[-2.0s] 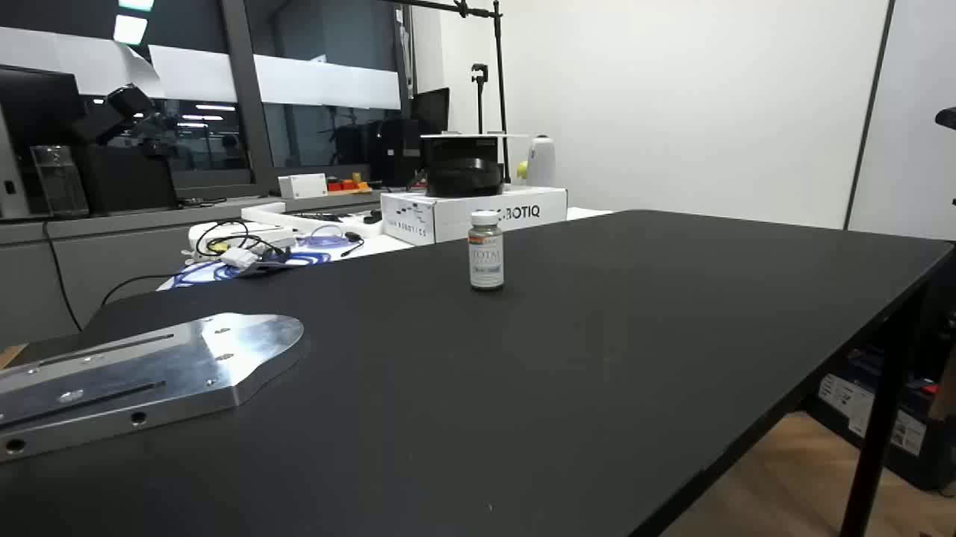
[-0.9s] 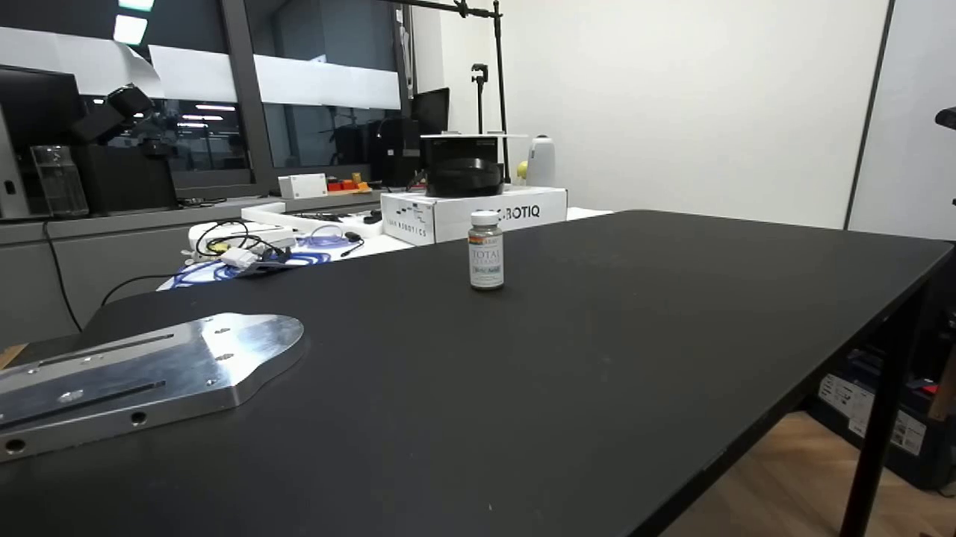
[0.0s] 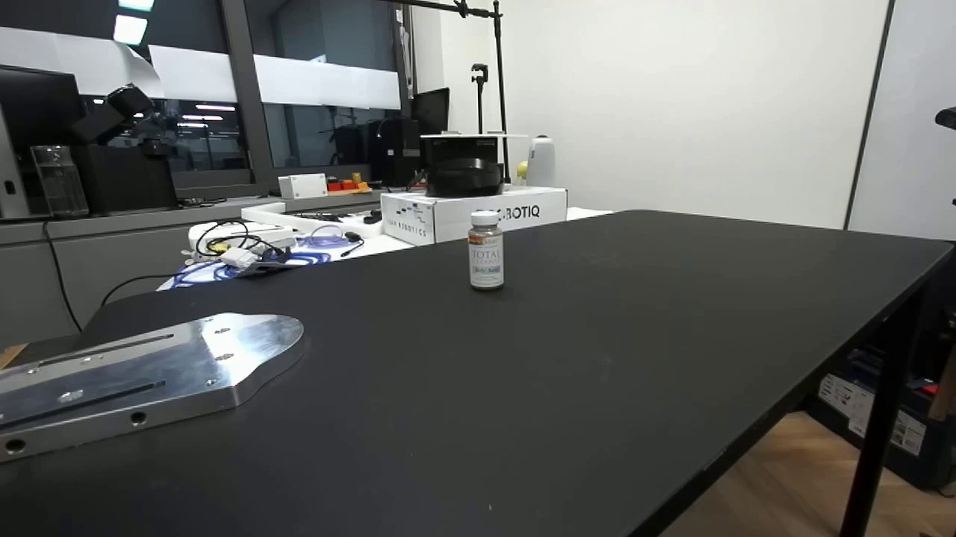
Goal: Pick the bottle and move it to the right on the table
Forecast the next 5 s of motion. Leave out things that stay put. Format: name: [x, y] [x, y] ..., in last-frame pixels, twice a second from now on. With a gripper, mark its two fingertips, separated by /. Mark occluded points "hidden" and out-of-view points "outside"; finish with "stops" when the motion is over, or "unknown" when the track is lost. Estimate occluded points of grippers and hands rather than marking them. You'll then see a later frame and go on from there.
gripper: outside outside outside [650, 29]/[594, 20] [643, 31]/[587, 22] [617, 54]/[560, 47] [557, 101]/[500, 98] [542, 141]/[484, 140] [528, 165]/[469, 161] [514, 186]/[455, 180] [513, 197]/[453, 192]

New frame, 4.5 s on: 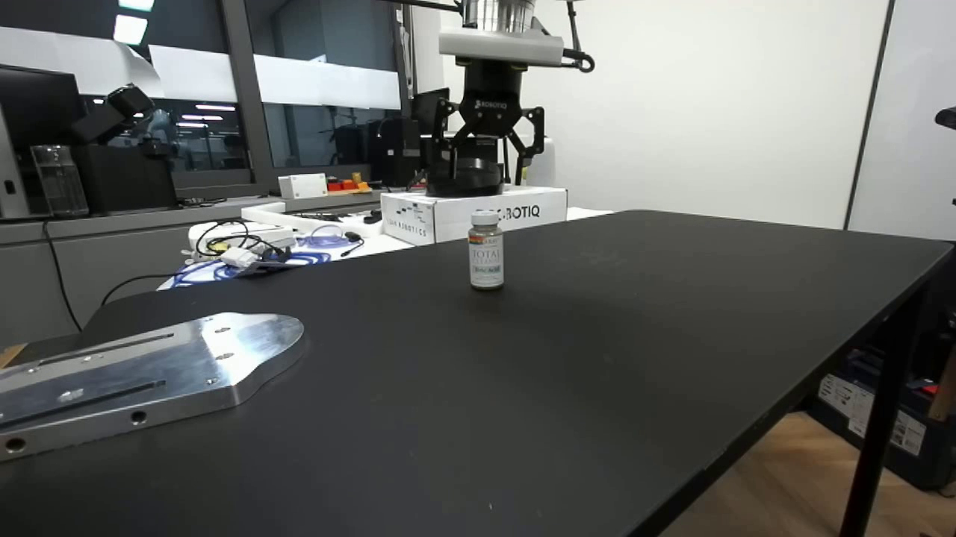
small bottle with white cap and label: [485, 251] [485, 251] [485, 251] [485, 251] [485, 251] [485, 244] [496, 219] [560, 162] [589, 141] [593, 140] [623, 138]
gripper: [514, 185]/[455, 179] [513, 196]/[453, 191] [515, 203]/[455, 199] [518, 210]/[458, 207] [510, 224]/[459, 221] [497, 232]/[465, 230] [505, 202]/[472, 200] [570, 144]/[539, 142] [607, 120]/[578, 117] [604, 124]/[575, 122] [639, 122]/[612, 119]

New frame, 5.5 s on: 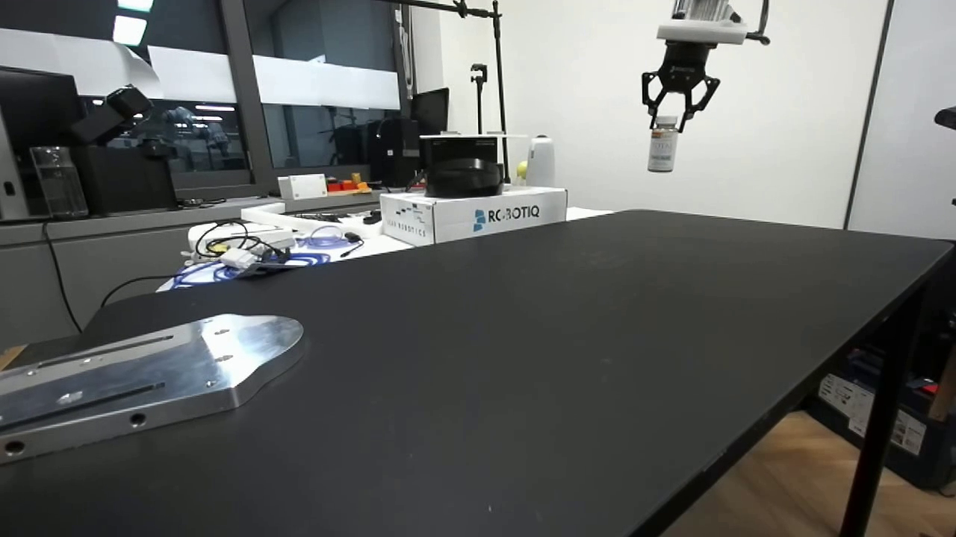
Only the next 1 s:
small bottle with white cap and label: [663, 145] [678, 183] [681, 205]
gripper: [679, 132]/[654, 129] [697, 171]/[674, 166] [697, 199]/[675, 194]

